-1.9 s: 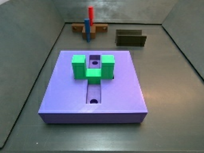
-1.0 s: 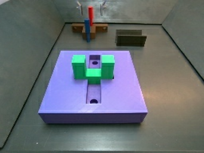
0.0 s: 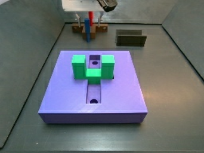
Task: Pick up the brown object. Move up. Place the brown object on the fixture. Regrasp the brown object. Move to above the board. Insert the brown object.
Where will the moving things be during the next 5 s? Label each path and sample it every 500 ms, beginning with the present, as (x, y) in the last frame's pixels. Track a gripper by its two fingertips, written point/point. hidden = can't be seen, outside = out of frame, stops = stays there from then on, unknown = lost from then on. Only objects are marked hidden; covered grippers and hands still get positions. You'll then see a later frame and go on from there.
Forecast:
brown T-shaped block: (89, 31) (89, 31) (89, 31) (89, 31) (88, 31) (87, 30) (85, 30) (84, 29) (84, 20) (86, 10) hidden
gripper: (98, 26)/(81, 26) (97, 29)/(80, 29) (97, 32)/(79, 32) (96, 35)/(79, 35) (91, 36)/(83, 36) (89, 35)/(81, 35) (88, 35)/(80, 35) (87, 35)/(80, 35) (87, 24)/(79, 24) (89, 15)/(81, 15) outside

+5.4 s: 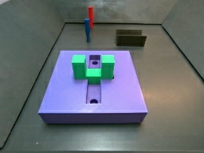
brown T-shaped block: hidden hidden (117, 2) (120, 10) (126, 16) (132, 21) (134, 26) (133, 31) stops
gripper: outside outside outside (126, 7)/(116, 7) (132, 12)/(123, 12) (140, 17)/(130, 17) (141, 23)/(132, 23) (140, 29)/(131, 29) (145, 30)/(125, 31) (152, 17)/(129, 17) (158, 7)/(133, 4)

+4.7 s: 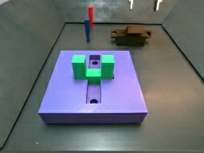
gripper: (155, 9)/(132, 8) (157, 7)/(132, 3) (152, 12)/(129, 7) (156, 9)/(134, 8) (154, 14)/(132, 14) (147, 23)/(126, 21) (144, 28)/(123, 27) (144, 30)/(124, 30) (143, 33)/(123, 32) (137, 32)/(128, 32) (137, 33)/(128, 32)

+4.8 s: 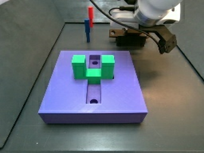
brown T-shaped block: (131, 32) (132, 31) (135, 22) hidden hidden hidden hidden (120, 0) (116, 4) (112, 8) (109, 13)
gripper: (137, 33)/(128, 32) (138, 32)/(129, 31) (141, 26)/(132, 25) outside outside outside outside outside outside outside outside

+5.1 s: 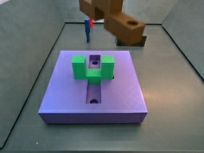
brown T-shaped block: (108, 13) (105, 27) (102, 40) (98, 41) (94, 42) (90, 42) (97, 50) (90, 56) (93, 61) (95, 65) (93, 67)
gripper: outside (104, 16)/(99, 10) (101, 27)/(101, 20) (99, 27)/(100, 19) (99, 34)/(100, 27) (90, 28)/(92, 21) (96, 35)/(96, 27) (88, 41)/(90, 33) (88, 50)/(88, 42) (96, 50)/(96, 43) (91, 55)/(92, 47)

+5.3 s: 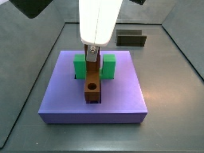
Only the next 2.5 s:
gripper: (91, 56)/(92, 47) (98, 56)/(97, 48) (94, 56)/(93, 48) (93, 58)/(93, 49) (92, 58)/(93, 49) (93, 59)/(94, 51)

